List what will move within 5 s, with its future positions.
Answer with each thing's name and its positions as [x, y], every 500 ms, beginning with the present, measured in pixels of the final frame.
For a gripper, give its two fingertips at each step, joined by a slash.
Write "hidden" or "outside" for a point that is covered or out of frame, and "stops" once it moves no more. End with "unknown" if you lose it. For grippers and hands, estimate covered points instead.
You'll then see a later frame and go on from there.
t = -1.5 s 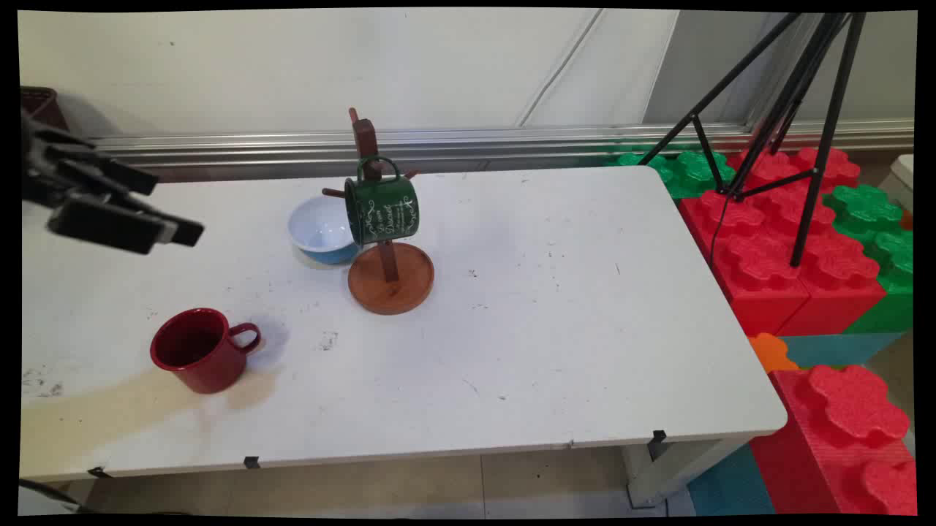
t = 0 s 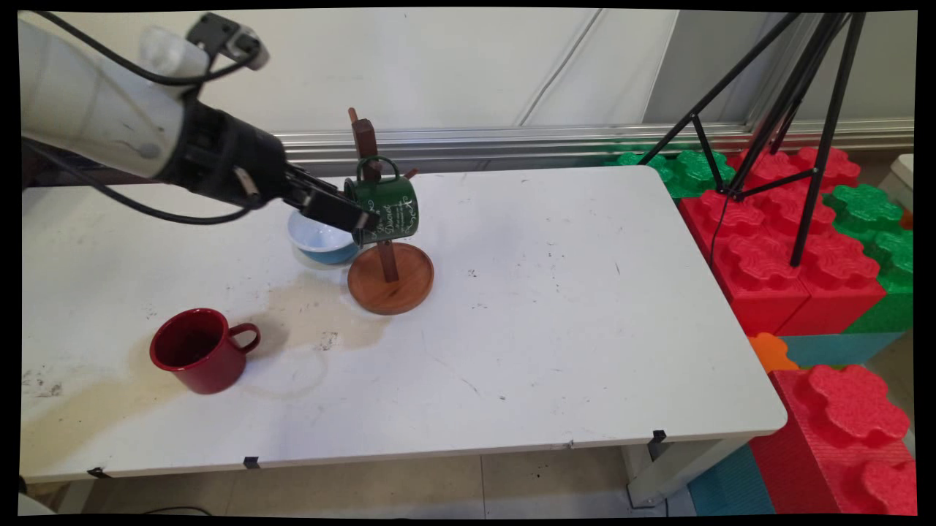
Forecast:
green mug: [382, 206] [382, 205] [383, 203] [384, 200] [385, 197] [386, 193] [391, 219] [396, 247] [330, 262] [264, 252] [225, 242]
gripper: [376, 222]/[361, 206] [390, 227]/[372, 208] [405, 232]/[382, 210] [403, 228]/[384, 210] [398, 224]/[384, 209] [394, 219]/[385, 209] [396, 248]/[387, 238] [399, 278]/[390, 270] [329, 291]/[323, 281] [258, 278]/[255, 268] [215, 266]/[214, 257]

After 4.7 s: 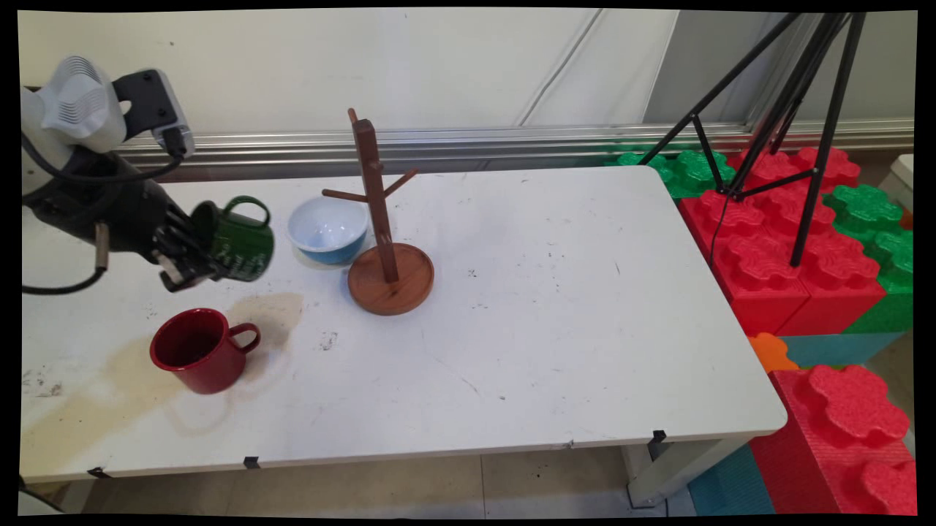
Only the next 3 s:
green mug: [234, 243] [223, 243] [239, 256] [261, 275] [280, 284] [290, 293] [294, 300]
gripper: [225, 269]/[224, 259] [213, 267]/[212, 258] [228, 280]/[228, 271] [249, 297]/[249, 288] [268, 304]/[268, 295] [277, 311]/[277, 302] [280, 317]/[280, 308]

